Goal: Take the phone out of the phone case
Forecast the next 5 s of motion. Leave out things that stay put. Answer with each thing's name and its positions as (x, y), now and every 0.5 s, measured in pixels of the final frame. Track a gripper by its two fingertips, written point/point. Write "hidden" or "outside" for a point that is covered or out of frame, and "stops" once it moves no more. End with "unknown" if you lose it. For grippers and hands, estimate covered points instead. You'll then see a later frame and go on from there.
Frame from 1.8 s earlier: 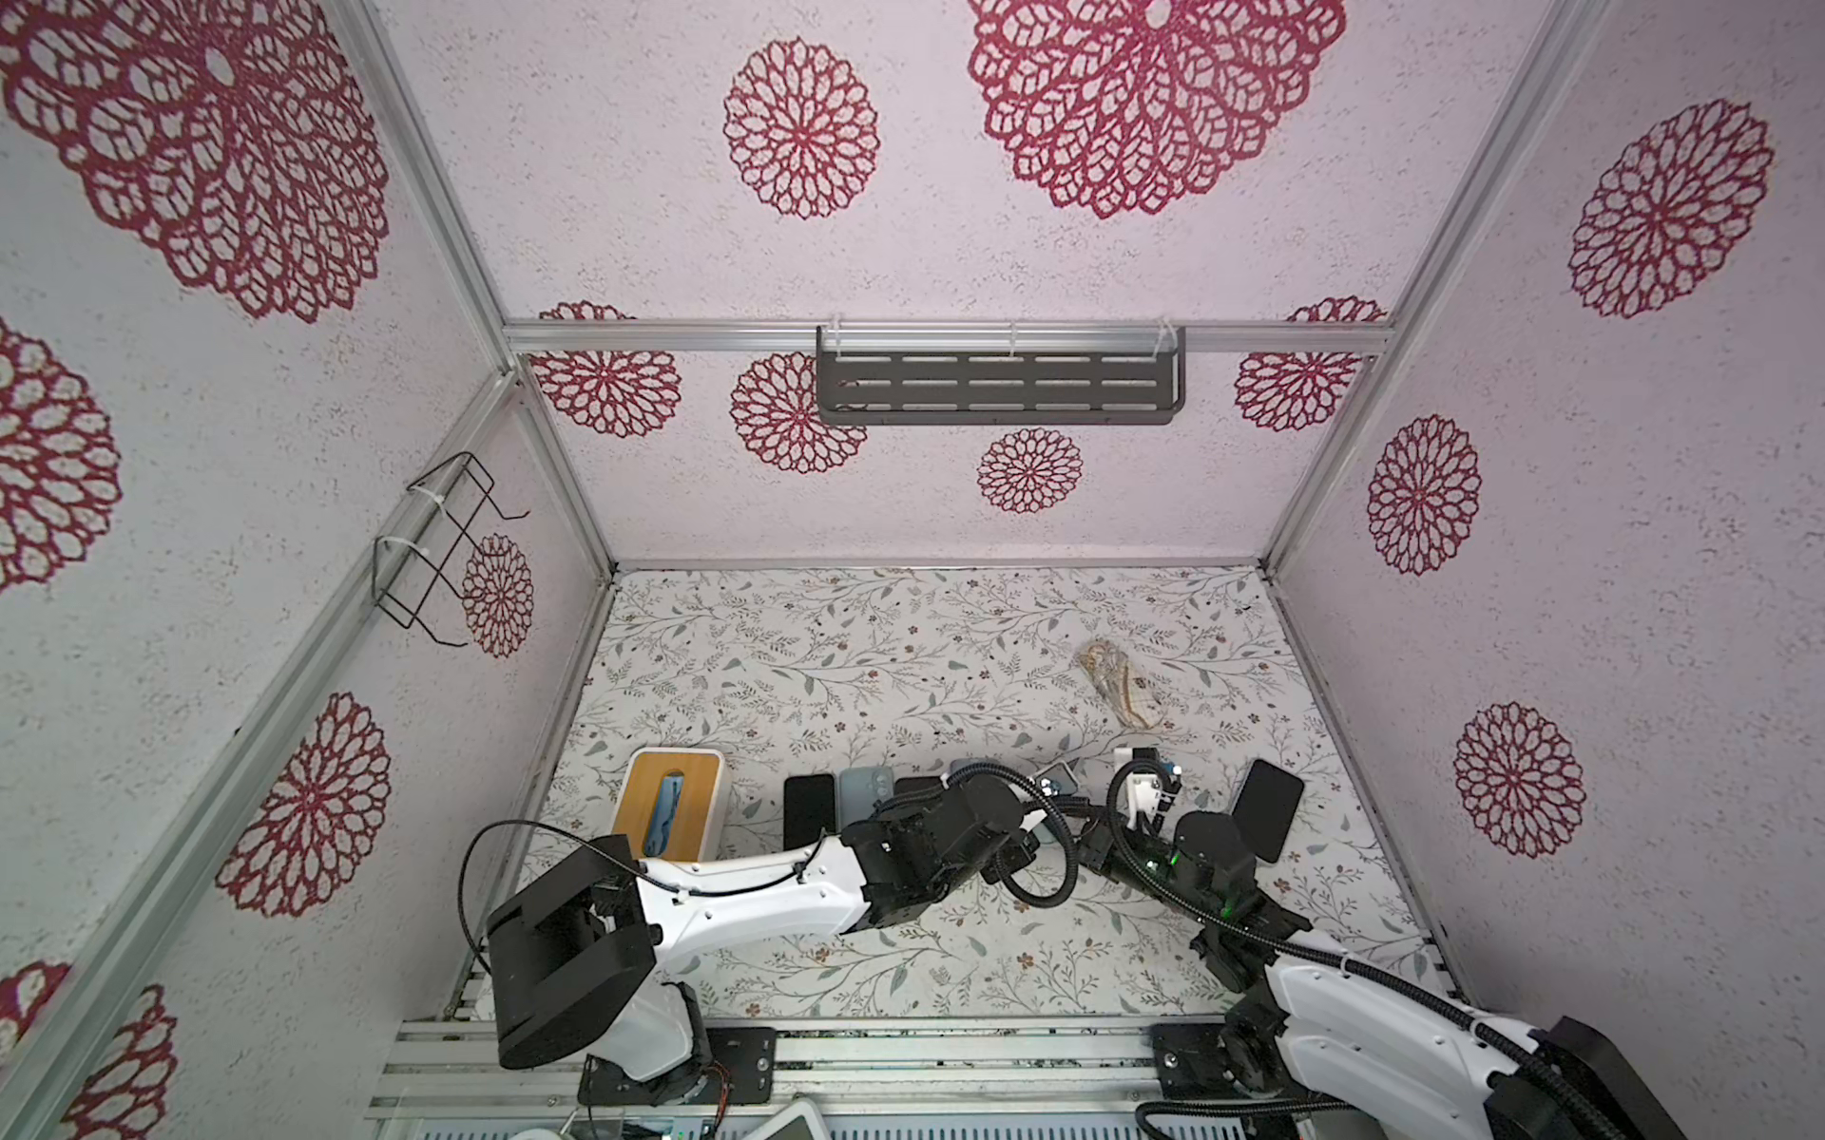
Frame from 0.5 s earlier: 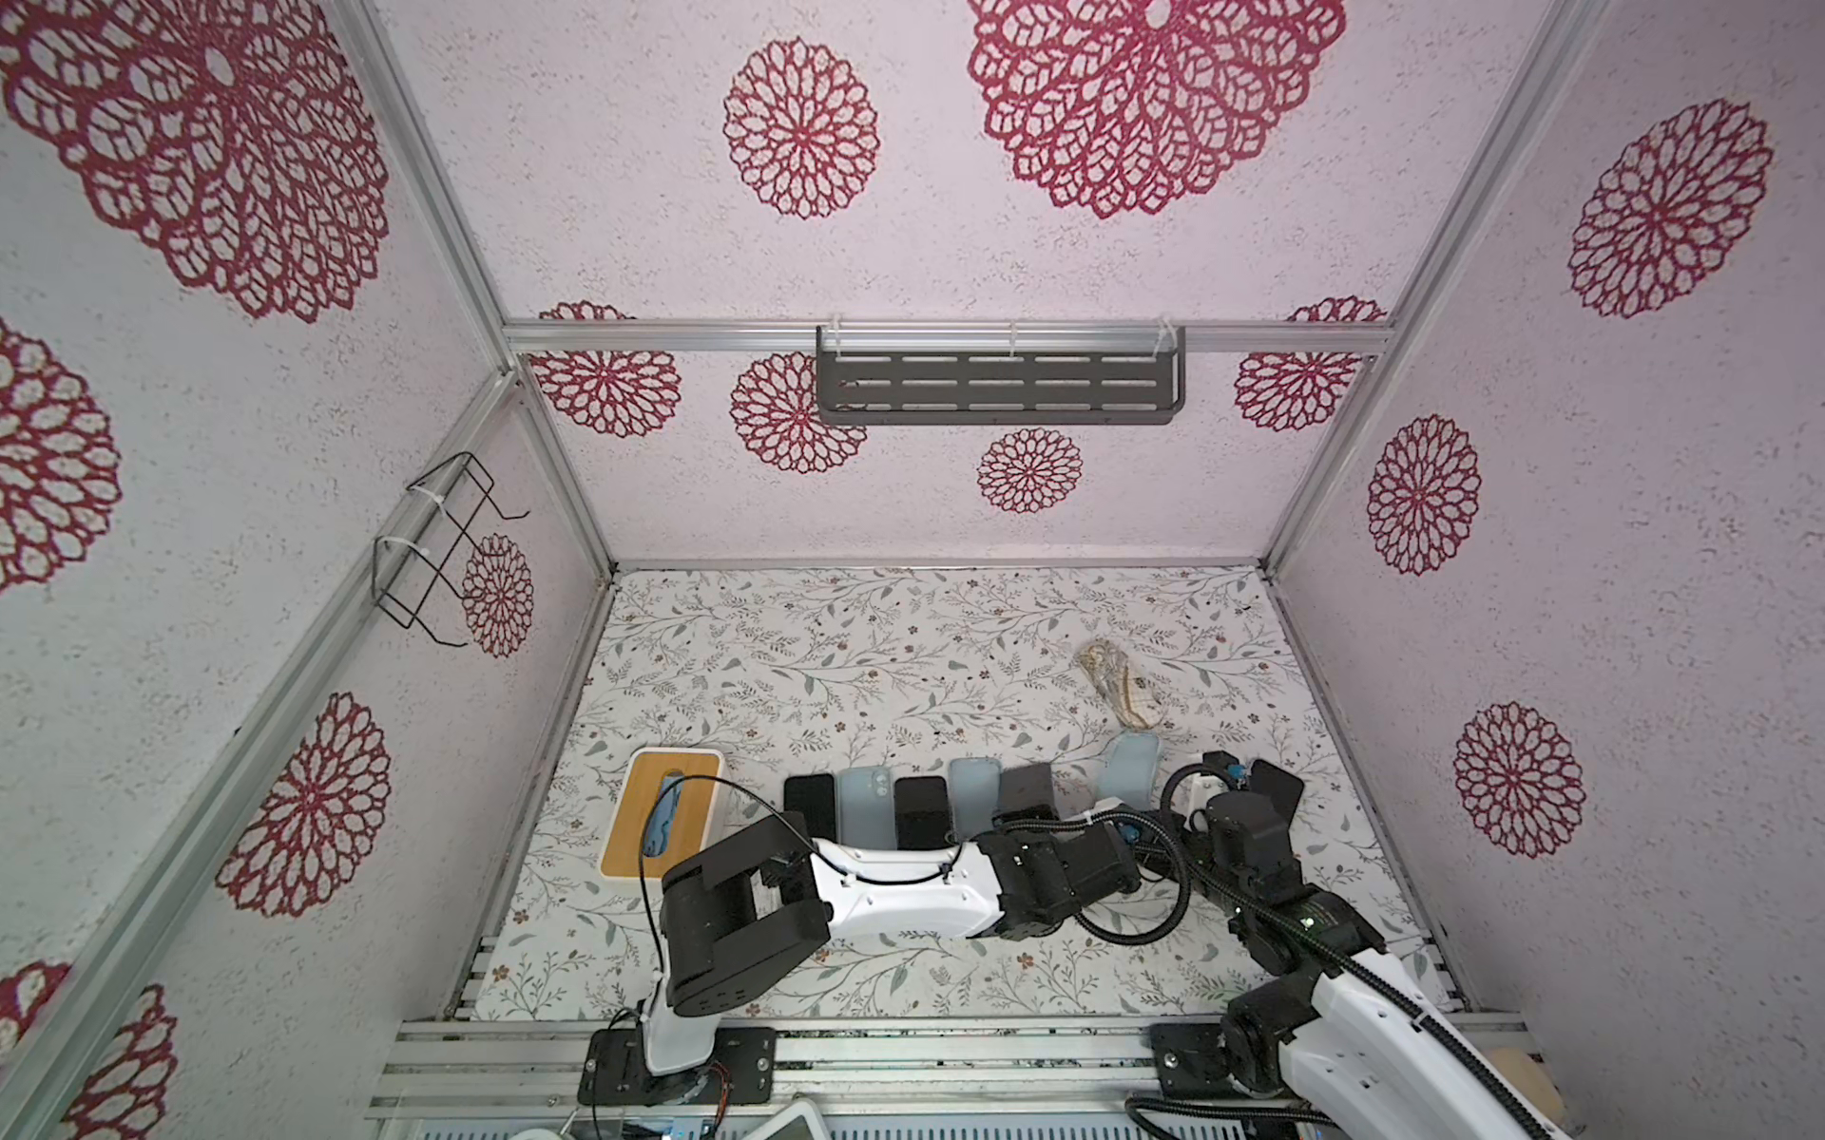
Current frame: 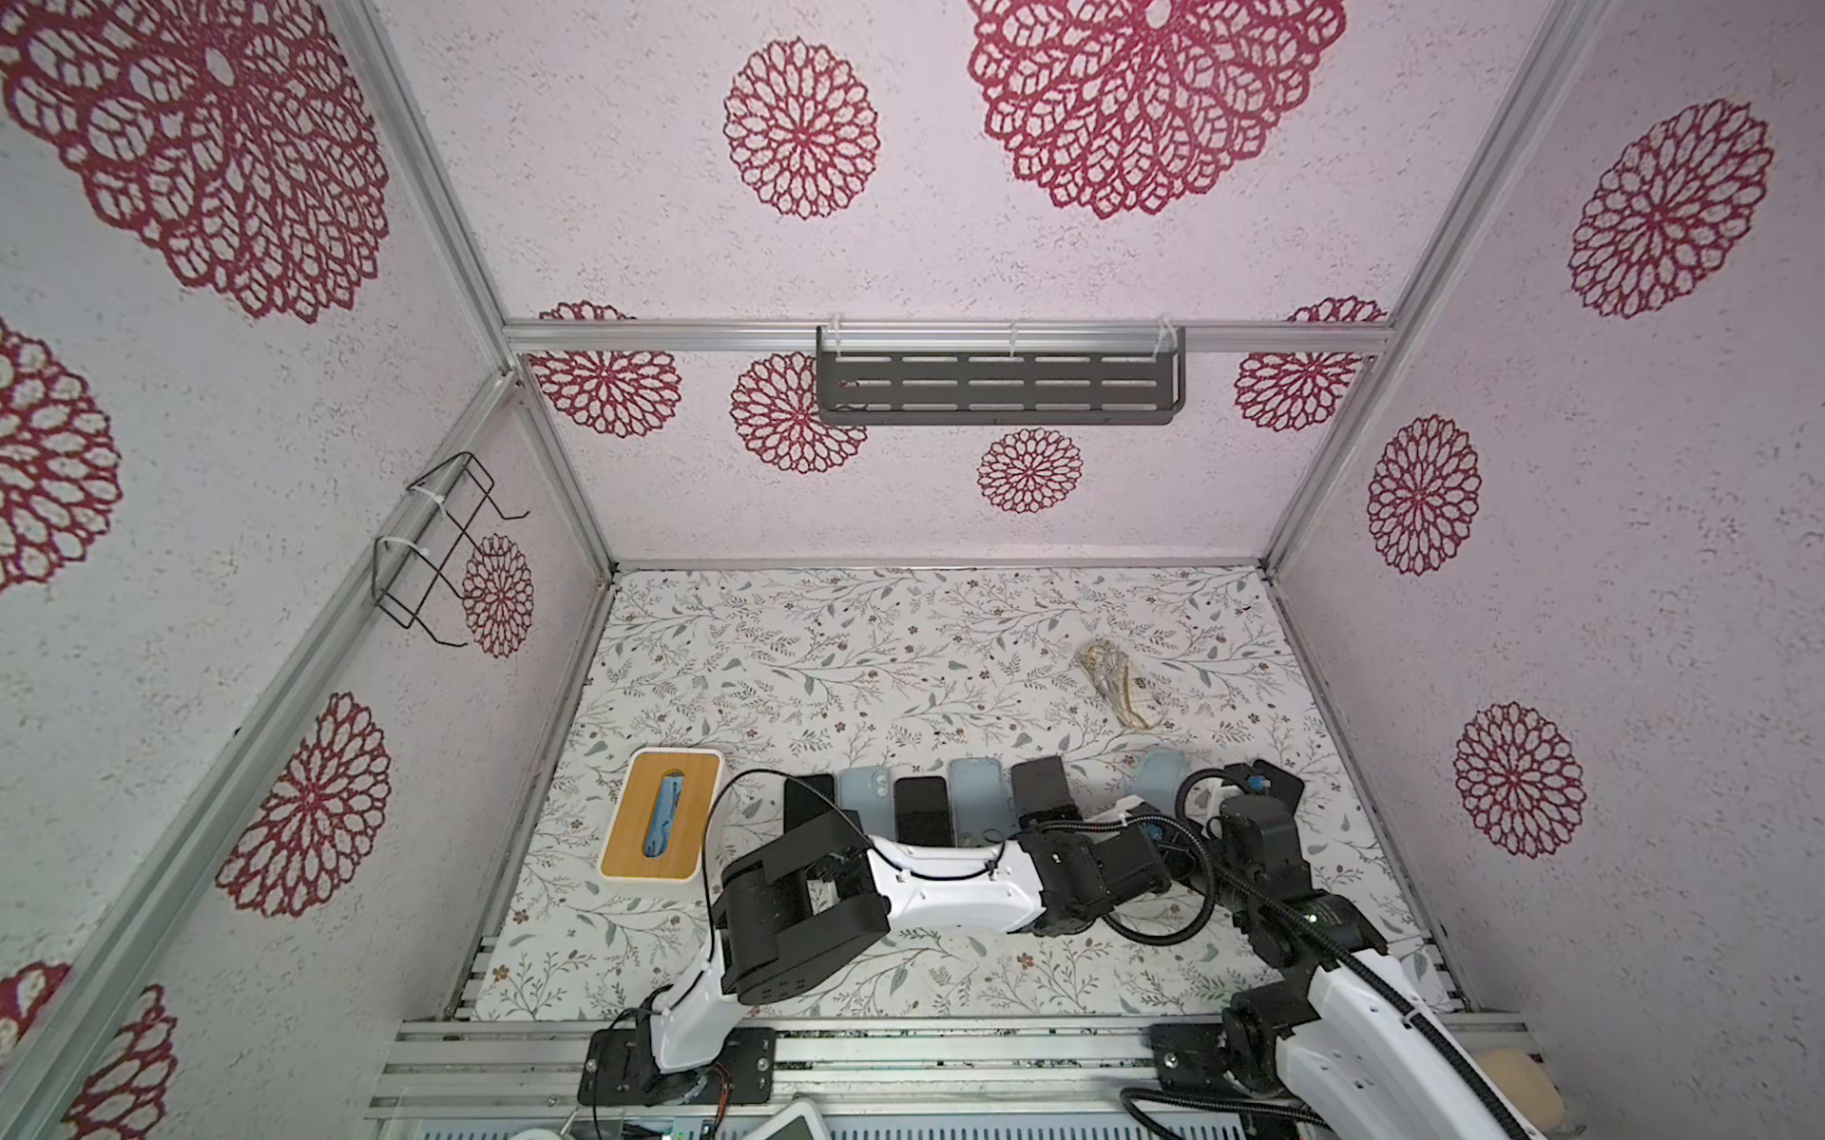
black phone: (1044, 804) (1046, 812) (1046, 812) (1046, 812) (1046, 812) (1045, 812) (1039, 812) (1024, 813) (1005, 815) stops
light blue phone case: (1155, 789) (1169, 801) (1156, 803) (1143, 805) (1128, 803) (1109, 795) (1093, 788) (1076, 787) (1055, 787) stops
black phone: (810, 824) (810, 824) (810, 824) (810, 824) (810, 824) (810, 824) (809, 824) (799, 823) (779, 821) stops
light blue phone case: (867, 818) (867, 818) (867, 818) (867, 818) (867, 818) (867, 818) (866, 818) (856, 818) (836, 818) stops
black phone: (924, 826) (924, 826) (924, 826) (924, 826) (924, 826) (924, 826) (923, 826) (913, 826) (893, 826) stops
light blue phone case: (978, 809) (978, 809) (978, 809) (978, 809) (978, 809) (978, 809) (977, 809) (968, 811) (951, 812) stops
robot's left gripper: (1049, 802)/(1051, 808) (1052, 807)/(1063, 842) (1040, 806)/(1065, 869) (1007, 793)/(1056, 855) (892, 728)/(970, 758) (825, 725)/(907, 744) (813, 725)/(894, 743) (808, 725)/(890, 742) (808, 724)/(890, 741) (795, 723)/(877, 735) (731, 714)/(815, 708)
robot's right gripper: (1148, 831)/(1149, 832) (1163, 841)/(1166, 842) (1158, 837)/(1160, 838) (1151, 843)/(1152, 844) (1137, 822)/(1139, 823) (1115, 811)/(1117, 812) (1099, 806)/(1101, 806) (1087, 809)/(1089, 809) (1065, 816)/(1067, 816) (1041, 817)/(1068, 813) (1047, 813)/(1108, 801)

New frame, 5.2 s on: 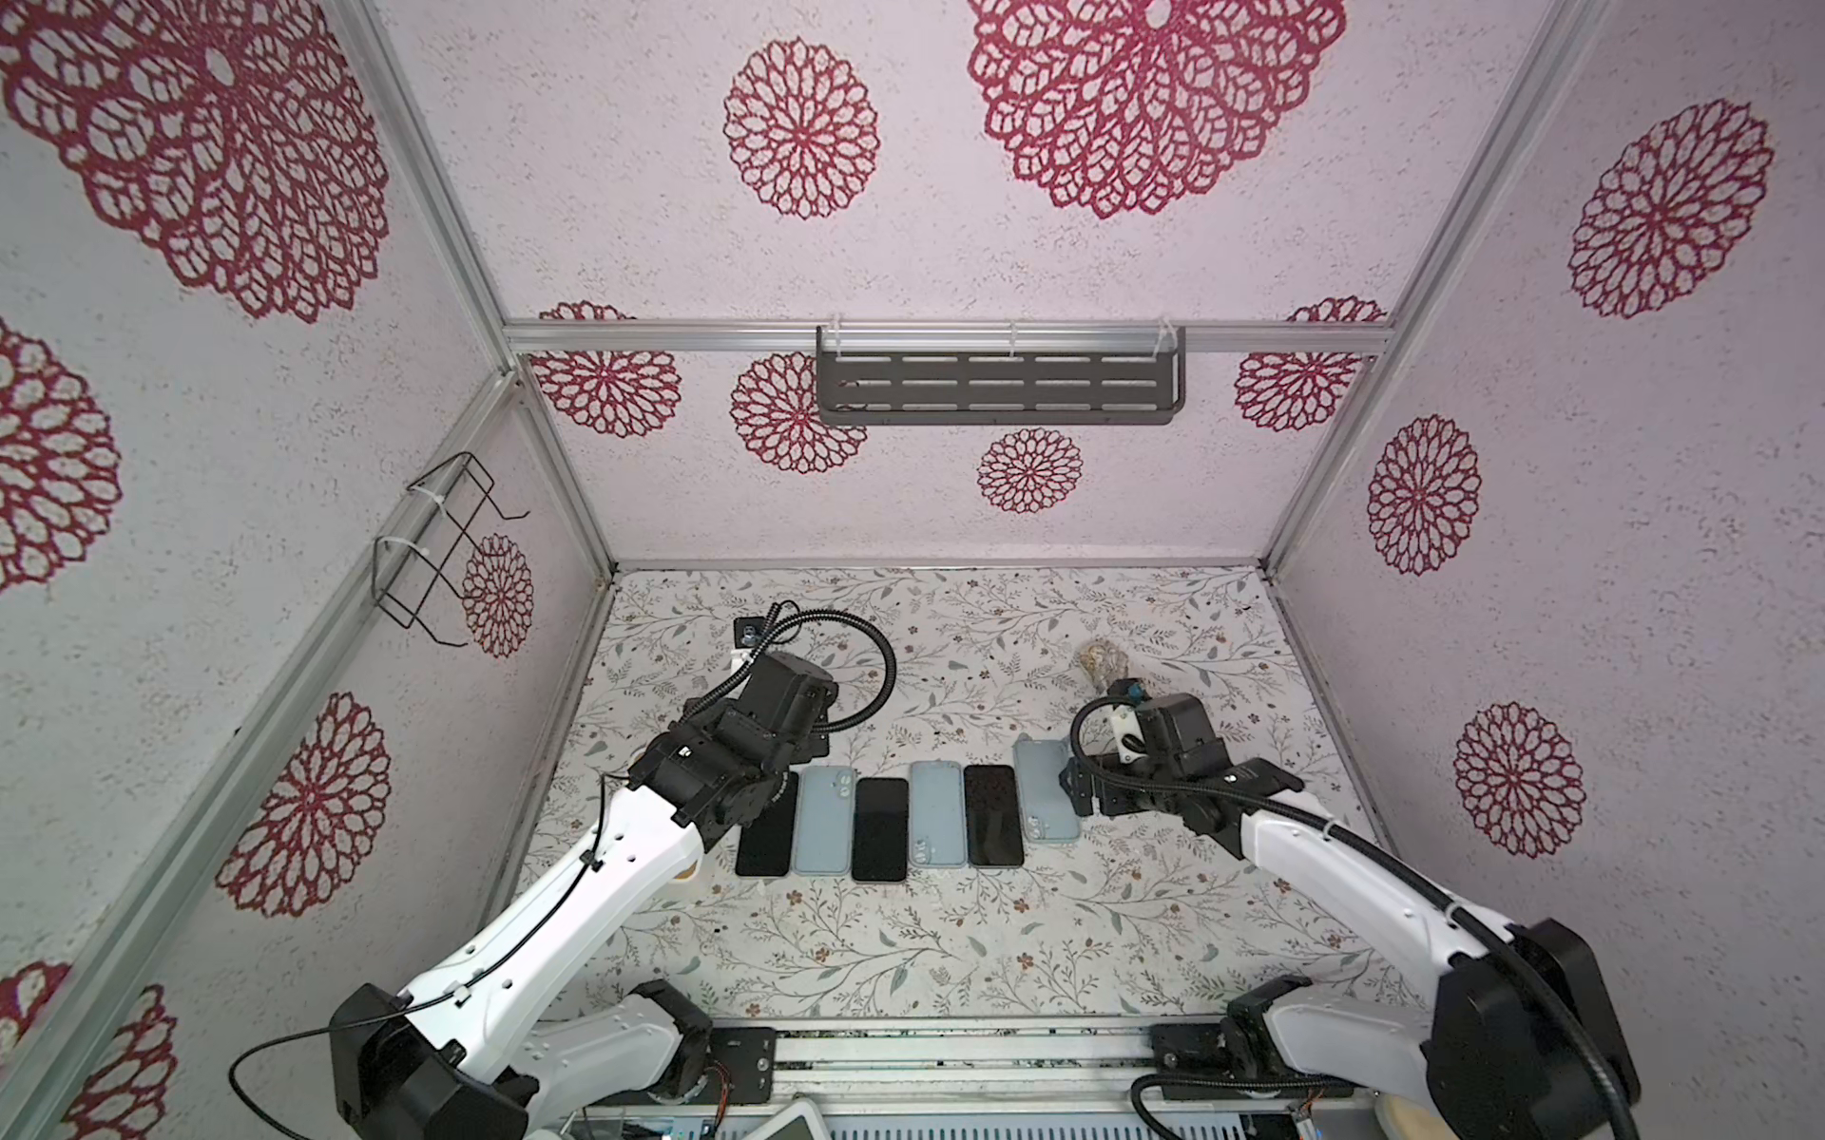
robot's left gripper: (717, 712)/(802, 705) (682, 697)/(764, 683) (671, 688)/(756, 673) (712, 688)/(792, 678) (726, 690)/(803, 679) (727, 690)/(803, 679) (730, 691)/(806, 680) (737, 693)/(811, 680) (827, 708)/(890, 695) (871, 711)/(929, 697) (863, 709)/(923, 697)
robot's right gripper: (1061, 781)/(1126, 773) (1084, 768)/(1148, 763) (1132, 757)/(1207, 765) (1238, 760)/(1315, 802) (1257, 786)/(1325, 837) (1241, 789)/(1303, 840) (1234, 791)/(1293, 841) (1239, 798)/(1288, 836) (1225, 795)/(1262, 822) (1217, 780)/(1275, 822) (1222, 770)/(1277, 814)

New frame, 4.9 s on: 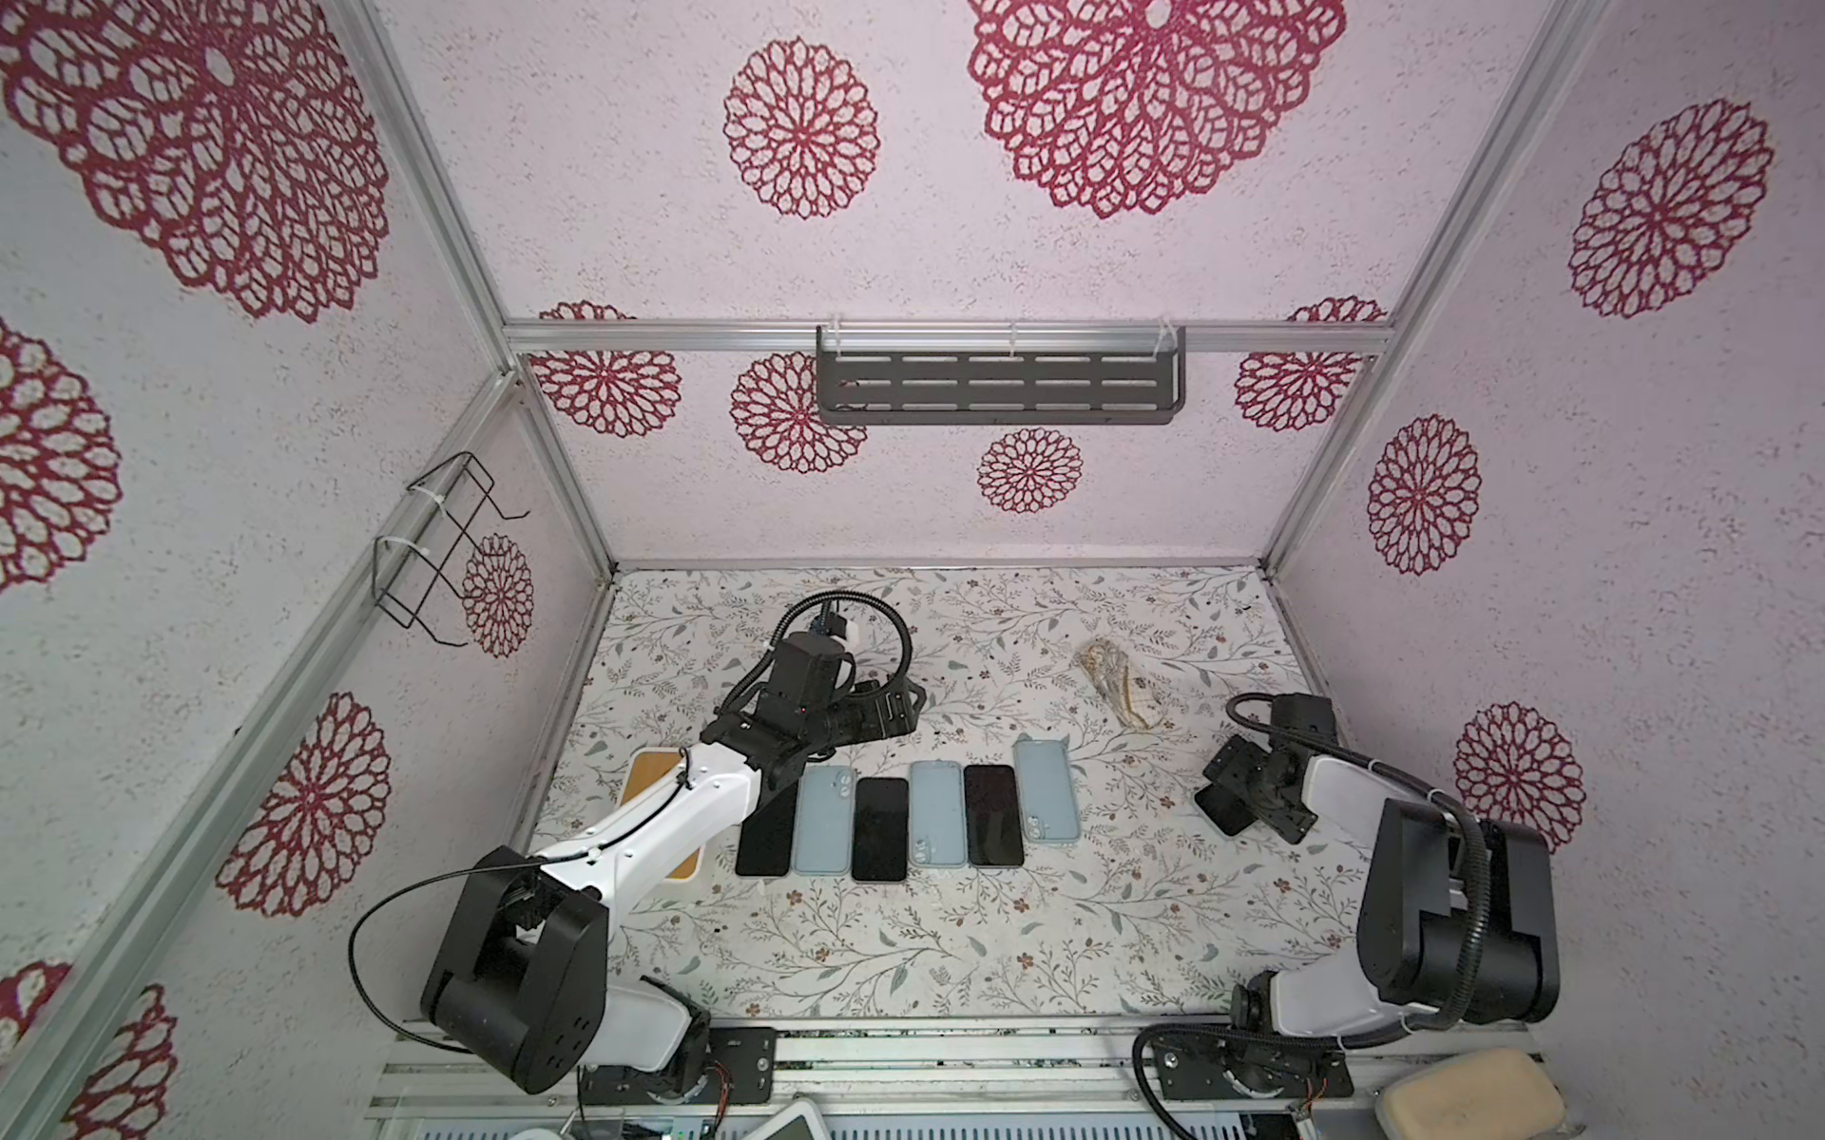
black phone in pale case: (1240, 789) (1243, 789) (1243, 789) (1246, 789) (1248, 789) (1243, 793) (1172, 779) (1151, 773) stops
robot's left gripper: (865, 709)/(925, 697) (857, 713)/(919, 704) (857, 713)/(919, 704) (856, 712)/(919, 703) (856, 712)/(918, 703) (858, 713)/(919, 704) (894, 706)/(947, 695) (937, 716)/(983, 699) (937, 717)/(983, 701) stops
robot's right gripper: (1220, 771)/(1275, 815) (1234, 766)/(1281, 805) (1229, 764)/(1282, 803) (1228, 762)/(1286, 800) (1232, 760)/(1291, 795) (1236, 761)/(1285, 790) (1165, 746)/(1212, 765) (1121, 723)/(1165, 733) (1139, 737)/(1183, 745) (1131, 781)/(1196, 807) (1117, 770)/(1182, 797)

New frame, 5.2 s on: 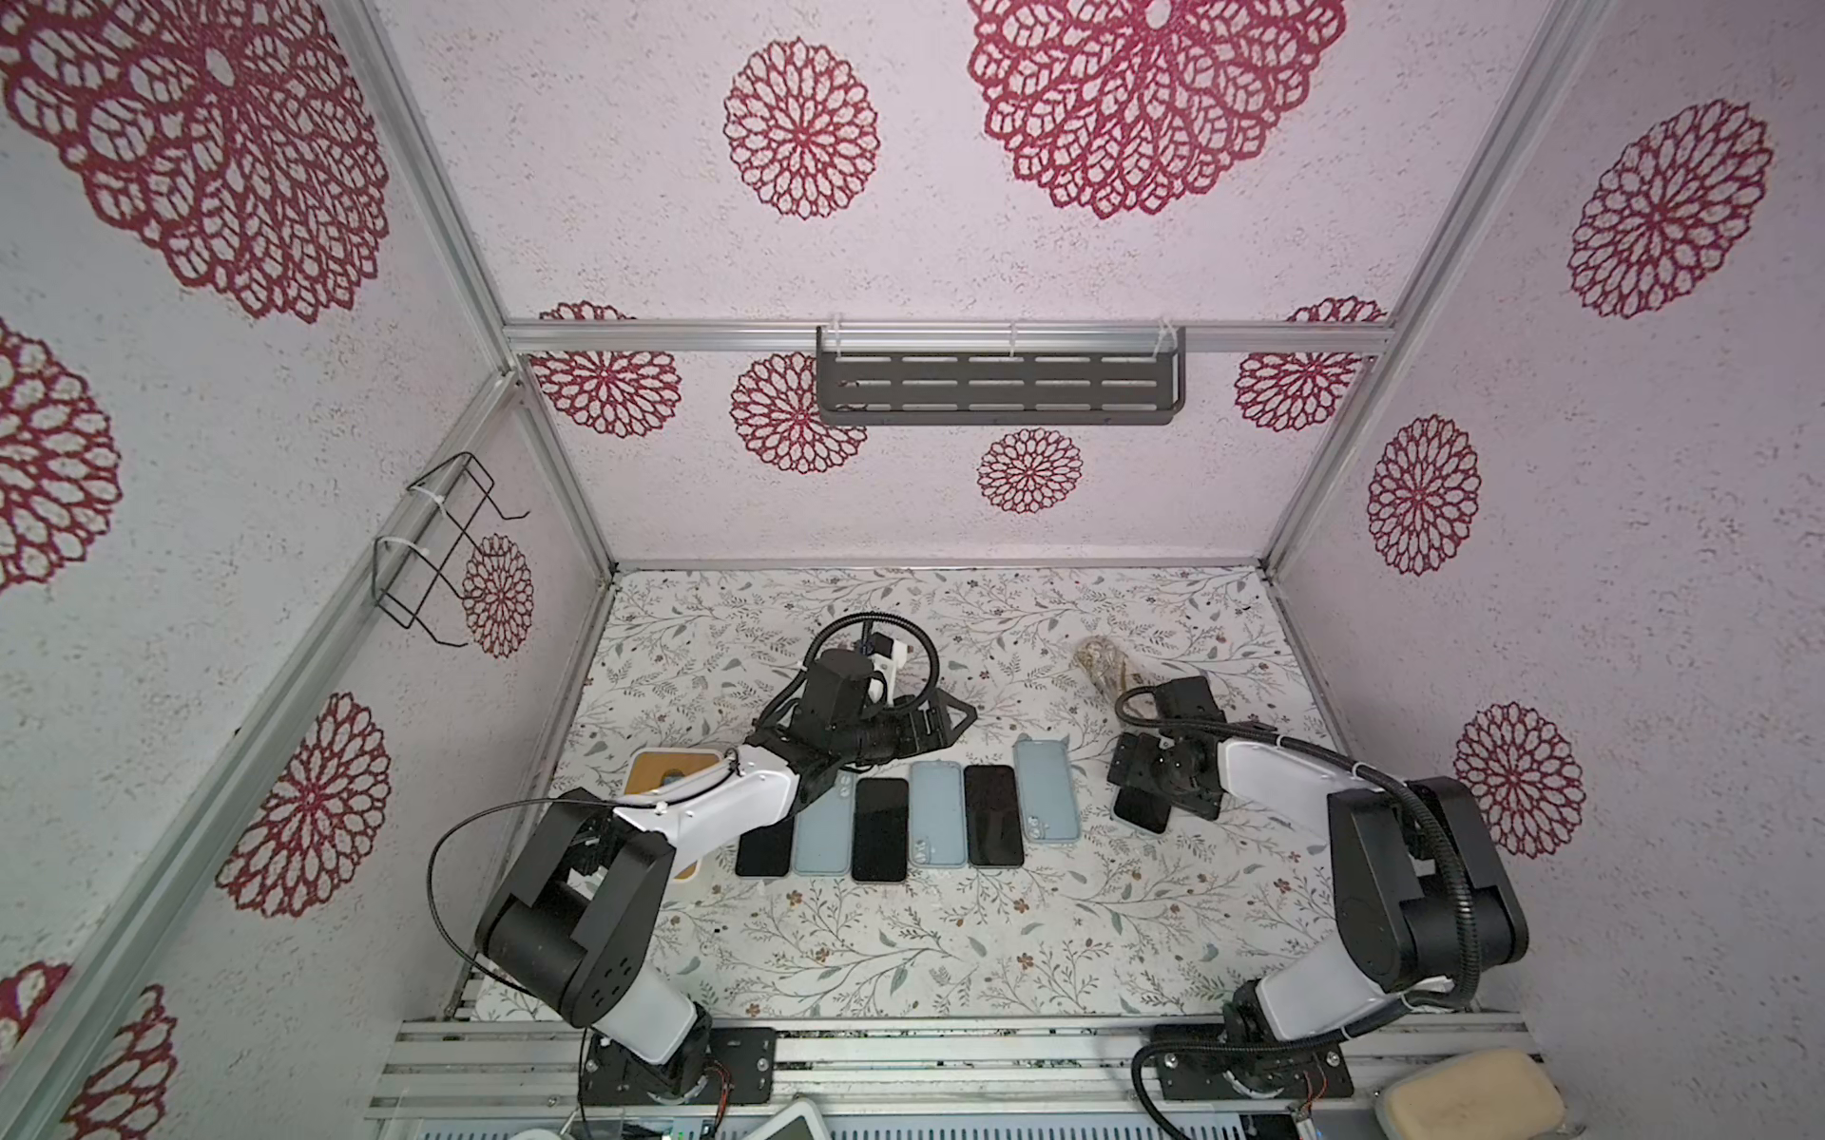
black phone in pale case: (1149, 781) (1152, 784) (1148, 792) (1131, 782) (1093, 766) (1066, 765) (1059, 762) (1001, 711) (975, 657) (967, 633) (967, 633)
robot's left gripper: (927, 730)/(975, 716) (926, 732)/(975, 717) (941, 721)/(984, 704) (982, 713)/(1021, 690) (1009, 742)/(1046, 713) (1023, 740)/(1046, 715) (1033, 733)/(1041, 723) (997, 720)/(999, 715) (927, 611)/(928, 609) stops
robot's right gripper: (1116, 771)/(1180, 797) (1122, 781)/(1181, 798) (1124, 788)/(1177, 802) (1101, 779)/(1152, 784) (1067, 765)/(1114, 765) (1038, 772)/(1080, 768) (1032, 771)/(1073, 766) (1034, 745)/(1085, 742) (1028, 714)/(1051, 714) (978, 707)/(986, 702) (971, 703)/(974, 700)

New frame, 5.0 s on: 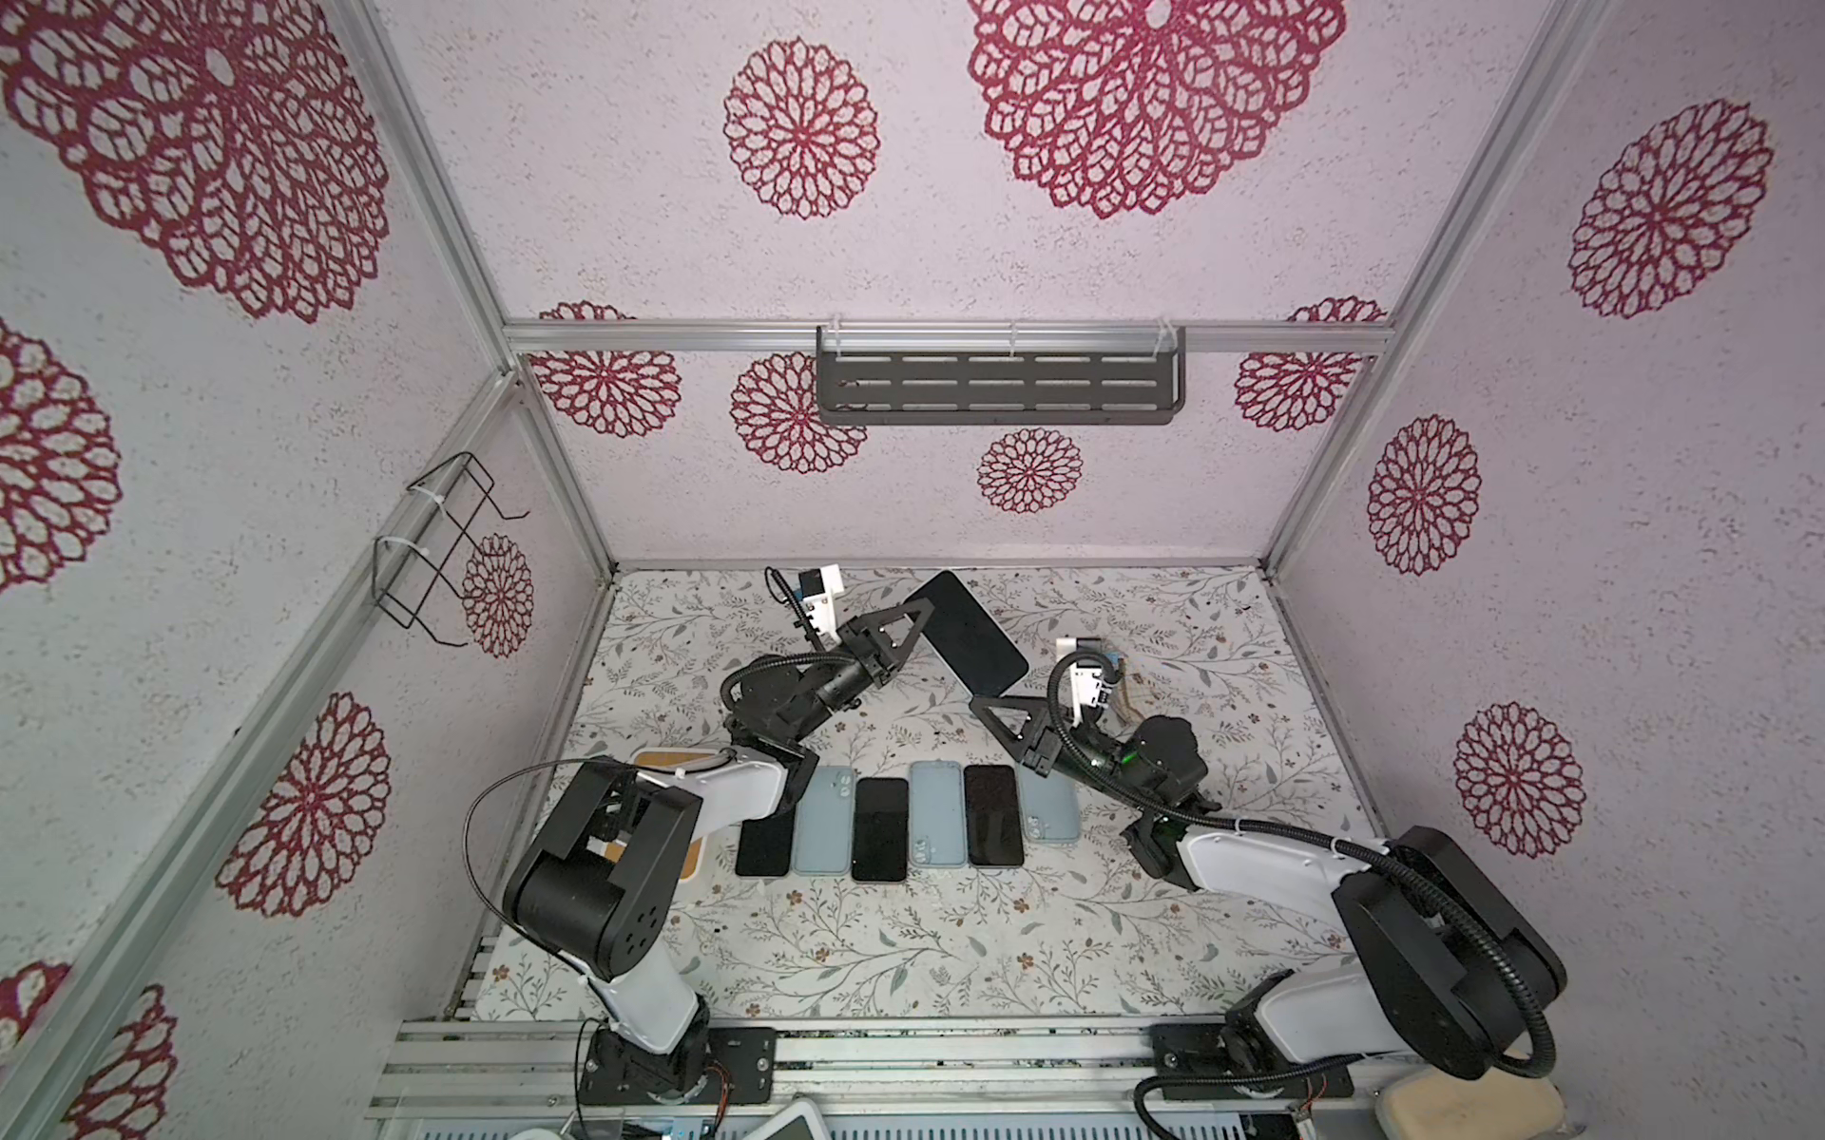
black phone in pale case: (967, 633) (964, 636) (965, 629) (969, 641) (972, 653) (910, 681) (895, 721) stops
robot's left gripper: (929, 607)/(929, 604) (929, 613)/(930, 609) (929, 609)/(931, 604) (932, 622)/(934, 616) (930, 619)/(932, 615) (893, 637)/(897, 639) (889, 671)/(892, 675) stops
robot's right gripper: (971, 703)/(974, 700) (967, 705)/(970, 703) (974, 698)/(980, 694) (979, 710)/(993, 699) (992, 725)/(1032, 696) (985, 751)/(1009, 715) (941, 763)/(949, 727) (924, 772)/(928, 745) (930, 798)/(933, 761) (921, 802)/(920, 772) (917, 792)/(916, 766)

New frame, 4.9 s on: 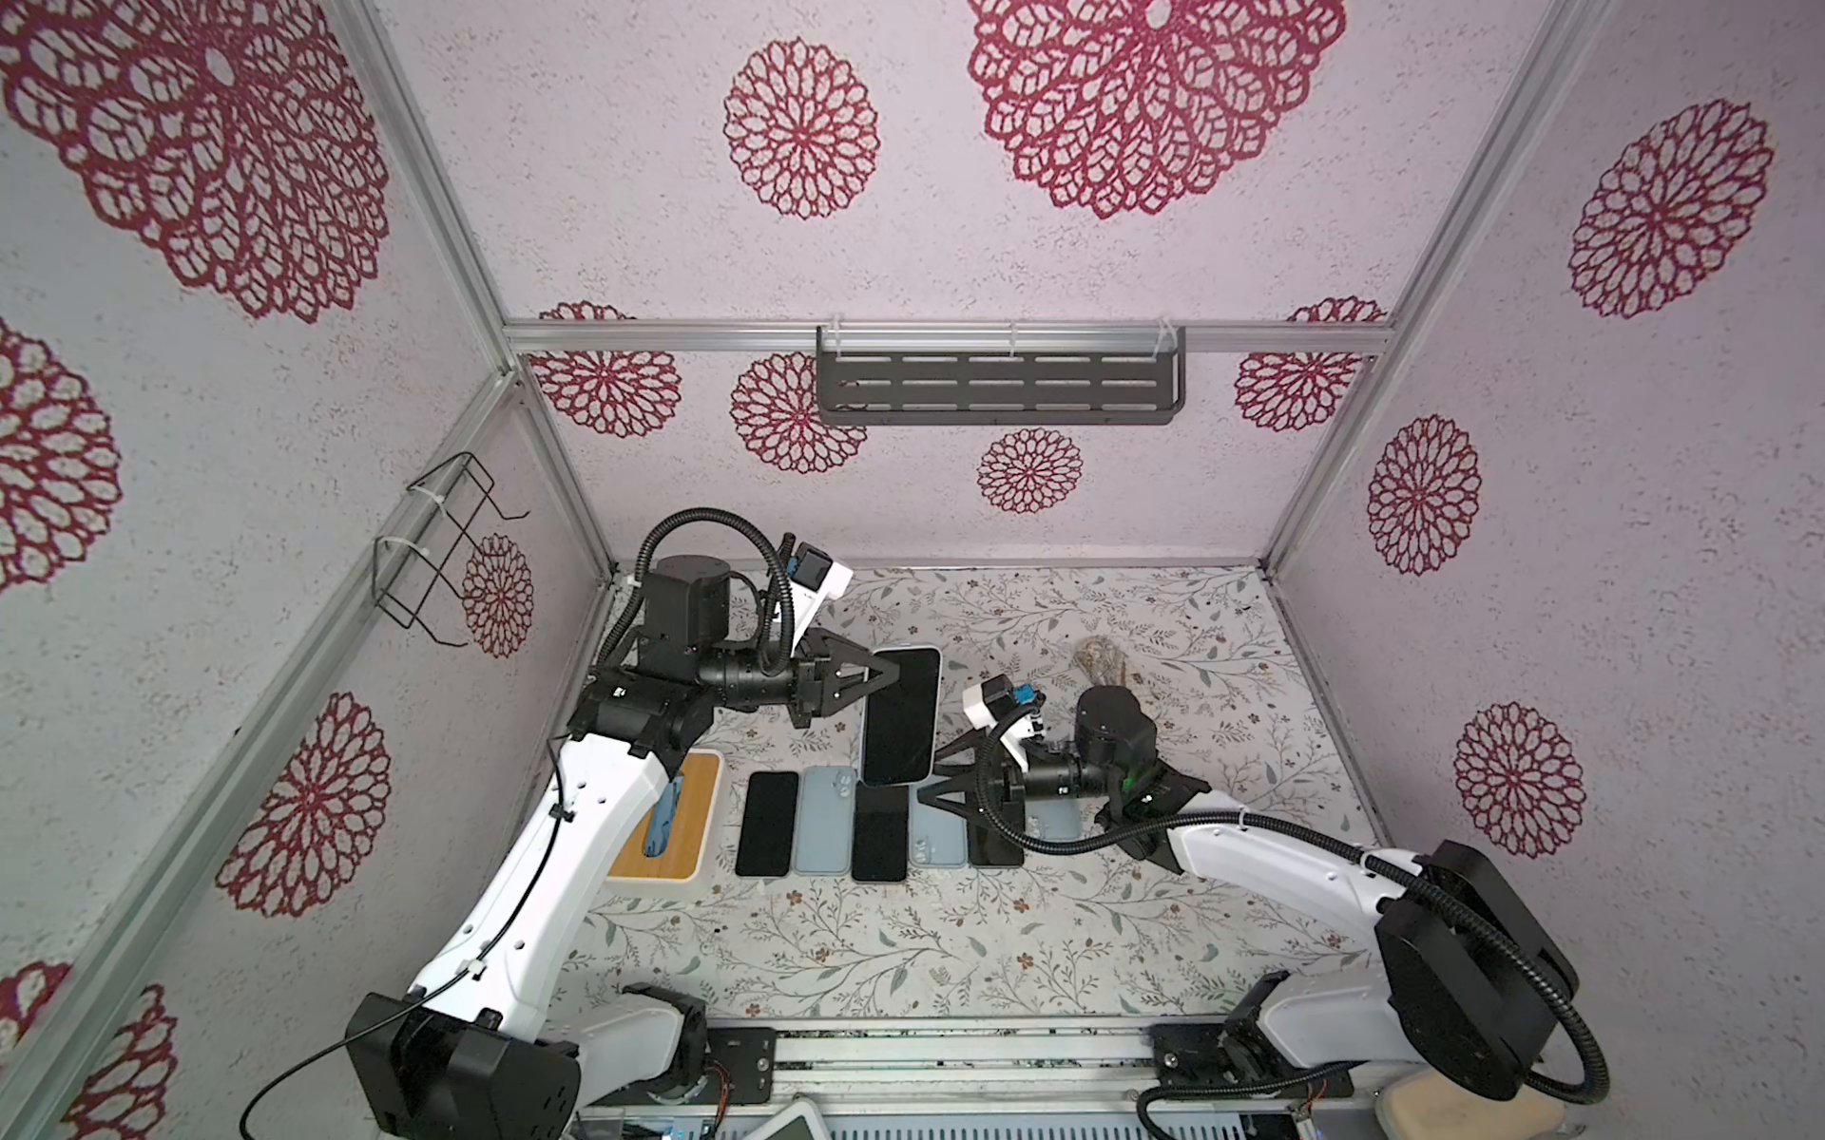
black phone in pale case: (898, 715) (902, 714) (904, 712) (911, 715) (927, 710) (942, 704) (956, 698) (968, 702) (981, 713) (993, 727) (1002, 746)
robot's left gripper: (894, 668)/(897, 673) (896, 668)/(899, 673) (898, 666)/(901, 670) (904, 668)/(907, 673) (928, 657)/(931, 659) (957, 650)/(959, 652) (965, 647)/(967, 648) (972, 632)/(973, 632) (976, 648)/(978, 647) (1007, 682)/(1009, 681) (1016, 702)/(1028, 694)
robot's right gripper: (918, 797)/(918, 769) (917, 793)/(916, 768) (919, 795)/(918, 772) (924, 792)/(923, 782) (933, 791)/(933, 783) (939, 782)/(939, 774) (953, 773)/(954, 766) (974, 744)/(982, 730) (989, 728)/(995, 718) (1028, 759)/(1029, 758) (1040, 771)/(1041, 771)

